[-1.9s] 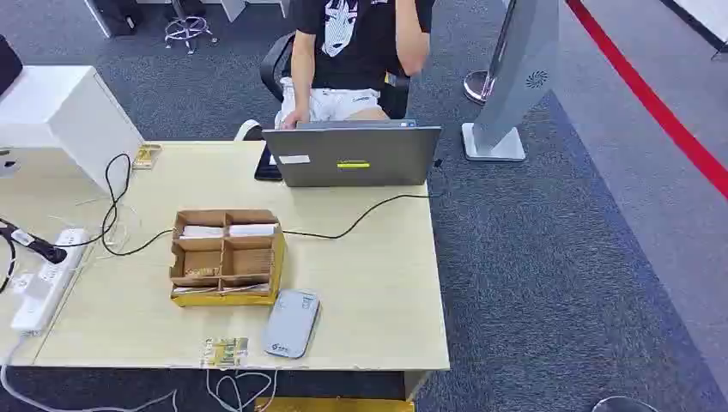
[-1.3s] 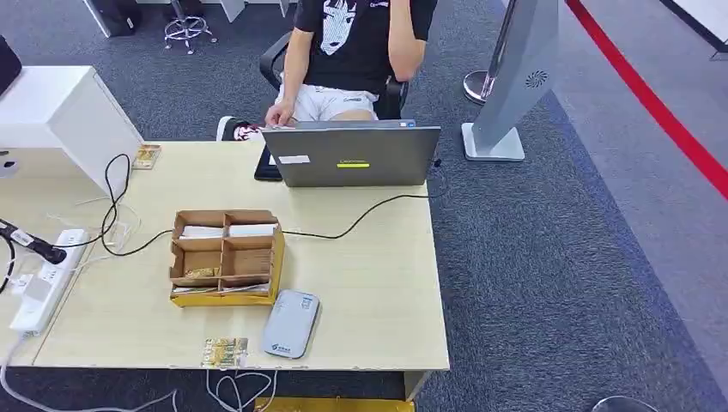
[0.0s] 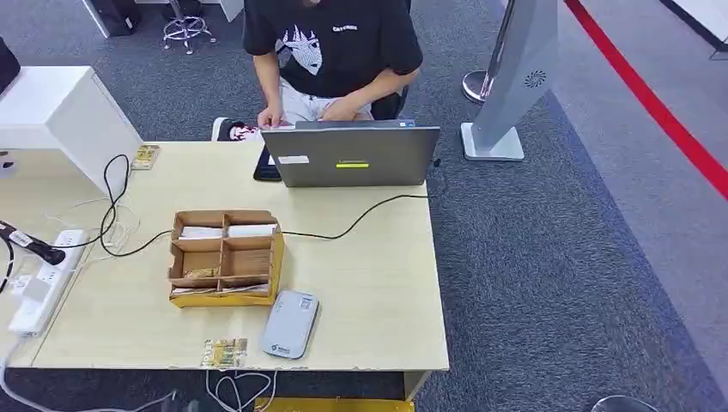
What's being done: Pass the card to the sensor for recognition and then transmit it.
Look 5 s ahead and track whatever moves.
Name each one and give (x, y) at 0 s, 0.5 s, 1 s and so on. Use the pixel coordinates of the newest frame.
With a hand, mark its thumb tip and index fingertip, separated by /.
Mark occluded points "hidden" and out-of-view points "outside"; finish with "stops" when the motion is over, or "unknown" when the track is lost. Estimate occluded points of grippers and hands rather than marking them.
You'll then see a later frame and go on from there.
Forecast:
white card: (280, 126) (284, 127) (285, 127) (258, 110) (206, 136) (150, 199) (127, 219) (107, 213) (127, 214) (178, 223) (243, 266)
left robot hand: (216, 410)/(193, 402) (154, 410)/(119, 389) (97, 410)/(58, 372) (85, 346)/(15, 317) (99, 287)/(30, 248) (112, 262)/(75, 188) (112, 243)/(91, 180) (94, 228)/(86, 196) (113, 227)/(112, 210) (164, 236)/(163, 221) (228, 276)/(229, 260)
right robot hand: outside outside outside outside outside outside (473, 407)/(485, 381) (450, 399)/(463, 372) (434, 392)/(448, 366) (433, 391)/(447, 364) (440, 387)/(458, 366)
human hand on the left: (275, 124)/(265, 127) (284, 125)/(275, 130) (284, 125)/(275, 130) (247, 108)/(238, 115) (200, 130)/(189, 138) (161, 187)/(148, 193) (139, 204)/(129, 211) (115, 203)/(108, 214) (144, 166)/(140, 180) (211, 107)/(211, 123) (297, 114)/(292, 122)
human hand on the right: (322, 116)/(324, 125) (330, 117)/(332, 126) (336, 117)/(337, 126) (338, 117)/(339, 126) (338, 117)/(339, 126) (338, 117)/(339, 126) (338, 117)/(339, 126) (338, 117)/(338, 126) (335, 117)/(335, 126) (330, 116)/(331, 125) (328, 114)/(329, 123)

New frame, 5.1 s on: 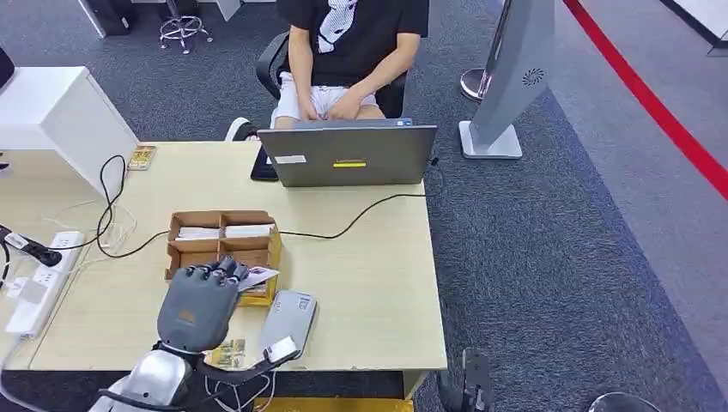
white card: (257, 277) (258, 311) (260, 328) (260, 335) (245, 319) (191, 252) (147, 223) (103, 195) (127, 175) (187, 165) (163, 157)
left robot hand: (241, 286)/(243, 270) (253, 318)/(257, 305) (257, 333)/(262, 320) (254, 340)/(258, 325) (237, 326)/(240, 310) (177, 261)/(176, 246) (132, 236)/(130, 218) (89, 213)/(86, 194) (73, 210)/(65, 167) (115, 243)/(104, 168) (162, 280)/(159, 209)
right robot hand: (442, 386)/(461, 366) (445, 388)/(463, 369) (445, 388)/(464, 369) (451, 385)/(468, 365) (465, 377)/(481, 358) (465, 363)/(479, 347) (461, 362)/(474, 346) (456, 362)/(469, 345) (455, 363)/(469, 346) (466, 369)/(480, 351) (478, 375)/(491, 358)
human hand on the left: (315, 118)/(308, 124) (322, 118)/(315, 124) (322, 118)/(315, 124) (323, 118)/(316, 124) (319, 114)/(312, 120) (296, 89)/(290, 98) (231, 125)/(209, 122) (164, 165)/(124, 149) (156, 176)/(122, 163) (204, 142)/(191, 147) (234, 121)/(218, 126)

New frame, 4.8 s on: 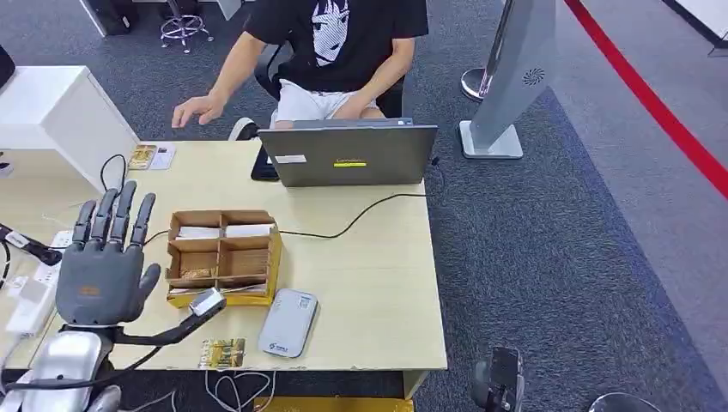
yellow printed card: (200, 274) (200, 274) (200, 274) (200, 274) (200, 274) (200, 274) (198, 282) (179, 272) (155, 244) (99, 225) (90, 221)
left robot hand: (155, 267)/(151, 196) (173, 298)/(170, 230) (178, 310)/(172, 243) (172, 311)/(164, 245) (176, 321)/(172, 257) (197, 320)/(200, 257) (192, 299)/(193, 276) (174, 280)/(173, 266) (149, 251)/(148, 236) (91, 232)/(89, 214) (80, 231)/(77, 212)
right robot hand: (478, 374)/(491, 357) (478, 375)/(491, 358) (475, 374)/(489, 357) (470, 369)/(483, 352) (468, 368)/(480, 351) (468, 368)/(480, 351) (468, 368)/(480, 351) (468, 368)/(480, 351) (465, 367)/(477, 349) (456, 363)/(468, 345) (452, 362)/(465, 344)
human hand on the left: (201, 122)/(182, 126) (284, 120)/(272, 126) (328, 118)/(321, 125) (329, 118)/(322, 125) (329, 118)/(322, 125) (329, 118)/(322, 125) (329, 118)/(322, 125) (330, 117)/(324, 125) (213, 121)/(214, 135) (110, 193)/(116, 216) (93, 213)/(91, 226)

